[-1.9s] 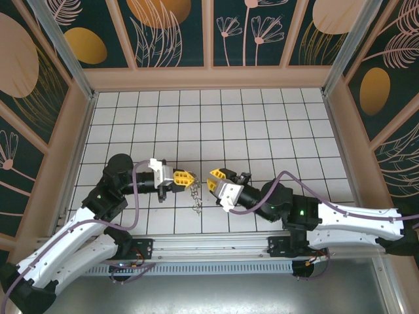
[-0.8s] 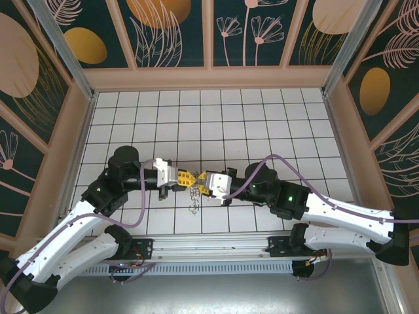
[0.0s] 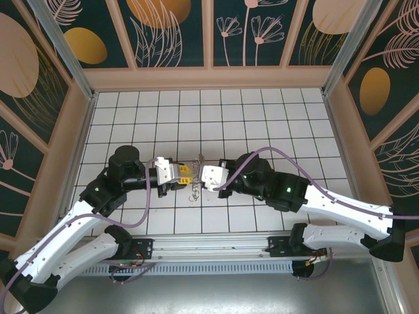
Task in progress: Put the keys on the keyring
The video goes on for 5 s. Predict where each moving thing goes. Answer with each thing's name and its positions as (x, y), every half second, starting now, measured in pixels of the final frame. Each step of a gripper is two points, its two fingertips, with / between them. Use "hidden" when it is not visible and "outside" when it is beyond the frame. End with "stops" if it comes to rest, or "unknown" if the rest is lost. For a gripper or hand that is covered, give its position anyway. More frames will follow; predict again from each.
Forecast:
robot's left gripper: (192, 173)/(193, 178) (190, 165)/(191, 170) (193, 164)/(194, 169) (194, 163)/(196, 168) (195, 162)/(196, 167) (197, 166)/(197, 167) (196, 166)/(196, 166) (195, 167)/(195, 167) (194, 168)/(194, 168) (195, 163)/(195, 163) (197, 164)/(197, 164)
robot's right gripper: (202, 172)/(202, 172) (202, 168)/(202, 168) (201, 167)/(201, 167) (202, 167)/(202, 167) (202, 167)/(202, 167) (202, 167)/(202, 167) (202, 166)/(202, 166) (199, 167)/(200, 165) (198, 168)/(198, 166) (199, 163)/(199, 163) (199, 164)/(199, 164)

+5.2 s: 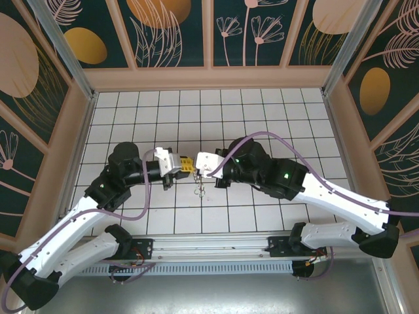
metal plate with keyrings: (198, 177) (198, 186) (199, 184) (200, 182) (198, 172) (200, 171) (199, 177) (198, 180) (198, 182) stops

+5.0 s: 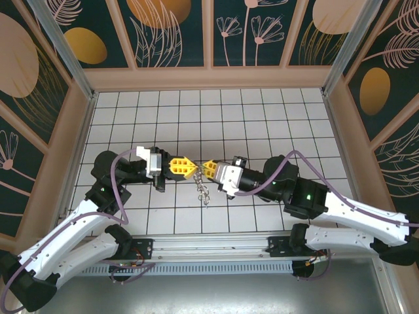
metal plate with keyrings: (200, 184) (198, 186) (200, 185) (200, 187) (199, 190) (200, 186) (196, 169) (198, 173) (197, 180) (196, 174) (196, 172)
robot's right gripper: (204, 167)/(204, 167) (201, 167)/(201, 167) (204, 177)/(206, 170) (209, 169)/(211, 162) (205, 175)/(206, 168) (203, 172)/(203, 172) (201, 165)/(201, 165) (201, 164)/(201, 163) (201, 172)/(201, 171) (199, 166)/(199, 166) (199, 164)/(199, 164)

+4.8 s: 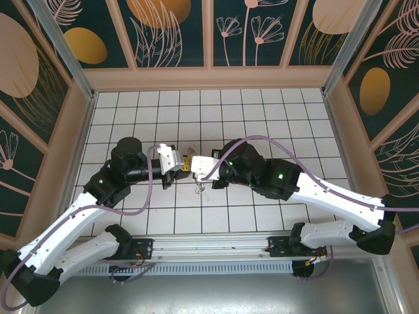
metal plate with keyrings: (195, 170) (196, 175) (197, 181) (199, 175) (197, 173) (197, 177) (194, 185) (196, 178) (196, 173) (197, 176) (196, 177)

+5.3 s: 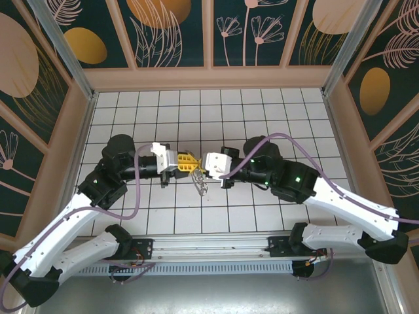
metal plate with keyrings: (196, 173) (199, 174) (198, 178) (195, 177) (199, 181) (199, 181) (197, 181) (195, 181) (197, 177) (204, 178) (202, 163)
key with green tag: hidden hidden (202, 176) hidden (202, 177) (202, 177) (200, 176) (201, 172) (206, 167) (206, 164) hidden
robot's left gripper: (198, 163)/(198, 165) (199, 163)/(199, 163) (197, 165)/(197, 165) (197, 166)/(197, 166) (197, 165)/(197, 165) (197, 166)/(197, 166) (197, 167)/(197, 167) (196, 167)/(196, 167) (196, 166)/(196, 166) (198, 164)/(198, 164) (194, 161)/(197, 176)
robot's right gripper: (199, 164)/(199, 164) (201, 164)/(201, 164) (201, 168)/(202, 164) (199, 169)/(200, 163) (206, 173)/(207, 164) (203, 178)/(205, 167) (200, 179)/(201, 167) (198, 175)/(198, 173) (205, 167)/(205, 166) (206, 162)/(206, 161) (201, 150)/(201, 150)

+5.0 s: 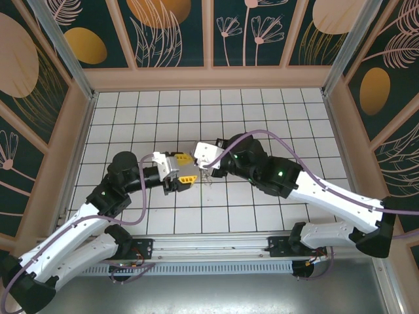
metal plate with keyrings: (202, 163) (206, 142) (197, 134) (203, 139) (214, 146) (224, 154) stops
robot's left gripper: (193, 161)/(197, 175) (172, 155)/(184, 167) (165, 148)/(184, 158) (162, 147)/(183, 155) (169, 144)/(190, 153) (172, 144)/(193, 152) (173, 141)/(193, 149) (132, 137)/(158, 135) (119, 141)/(144, 137) (107, 147)/(130, 141) (109, 145)/(132, 140)
robot's right gripper: (201, 150)/(201, 150) (206, 133)/(206, 132) (201, 120)/(201, 120) (210, 134)/(210, 133) (230, 161)/(230, 161) (234, 168)/(234, 168) (232, 169)/(249, 165) (271, 137)/(296, 137) (289, 143)/(312, 148) (285, 144)/(306, 148) (285, 141)/(307, 146)

